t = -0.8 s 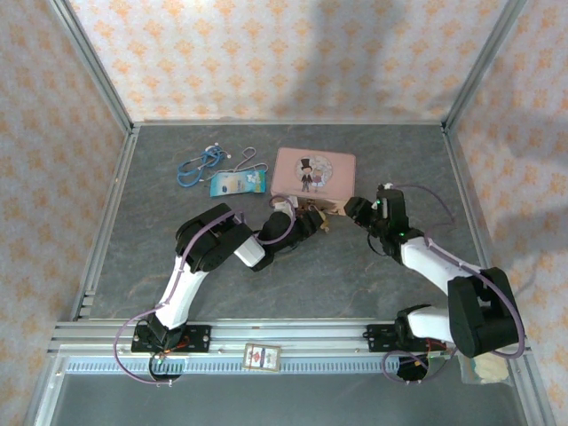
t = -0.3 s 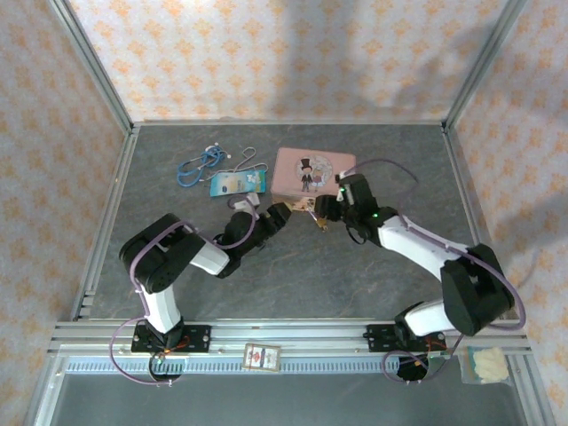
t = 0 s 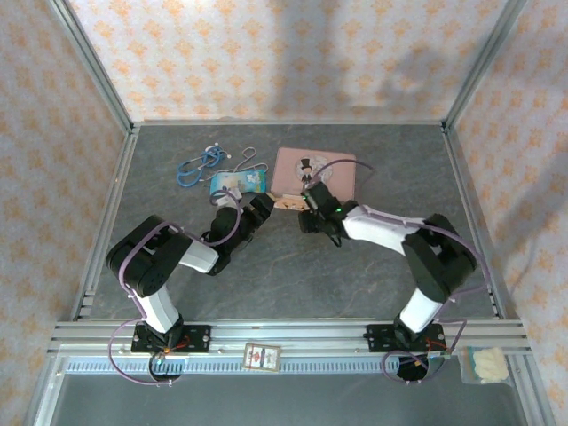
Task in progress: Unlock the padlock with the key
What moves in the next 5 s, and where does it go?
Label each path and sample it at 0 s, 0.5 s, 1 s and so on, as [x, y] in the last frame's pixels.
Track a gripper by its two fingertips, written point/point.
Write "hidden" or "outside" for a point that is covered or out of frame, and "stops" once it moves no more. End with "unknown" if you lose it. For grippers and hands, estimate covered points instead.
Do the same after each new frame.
robot's left gripper: [264, 206]/[272, 197] [266, 206]/[273, 197] [267, 205]/[273, 196] [266, 205]/[273, 196] [265, 205]/[271, 197] [268, 207]/[273, 200] [277, 200]/[281, 192] [284, 193]/[289, 187] [285, 193]/[289, 190] [289, 191]/[289, 191] [288, 195]/[288, 195]
robot's right gripper: [306, 220]/[321, 217] [318, 222]/[329, 218] [318, 223]/[328, 219] [323, 217]/[323, 217] [326, 212]/[326, 212] [315, 205]/[315, 205] [304, 201]/[304, 201] [299, 205]/[299, 205] [298, 206]/[298, 206] [297, 208]/[301, 204] [310, 187]/[328, 184]

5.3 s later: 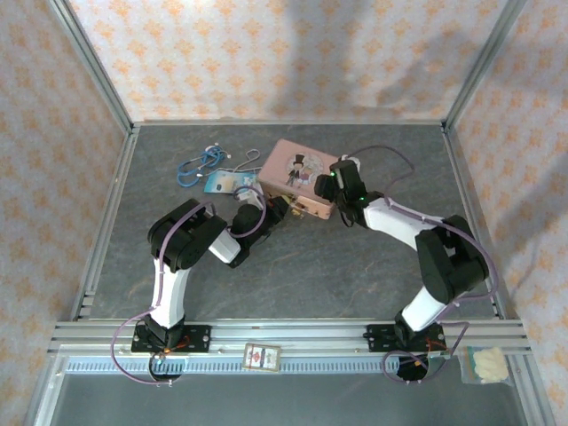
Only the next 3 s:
pink toy suitcase: [300, 179] [306, 178] [321, 175] stops
brass padlock: [295, 209] [287, 208] [281, 206] [282, 225] [280, 239] stops
small key: [302, 217] [295, 214] [290, 212] [288, 234] [282, 248] [273, 247] [273, 247]
robot's left gripper: [286, 198]/[286, 198] [277, 196]/[277, 196] [272, 196]/[272, 196] [278, 218]/[278, 218] [273, 231]/[281, 228] [232, 202]/[257, 195] [163, 196]/[194, 184]
robot's right gripper: [322, 182]/[341, 187] [326, 182]/[342, 190] [349, 177]/[364, 187] [363, 159]/[390, 173] [384, 179]/[413, 194] [389, 190]/[419, 202] [390, 195]/[419, 205]

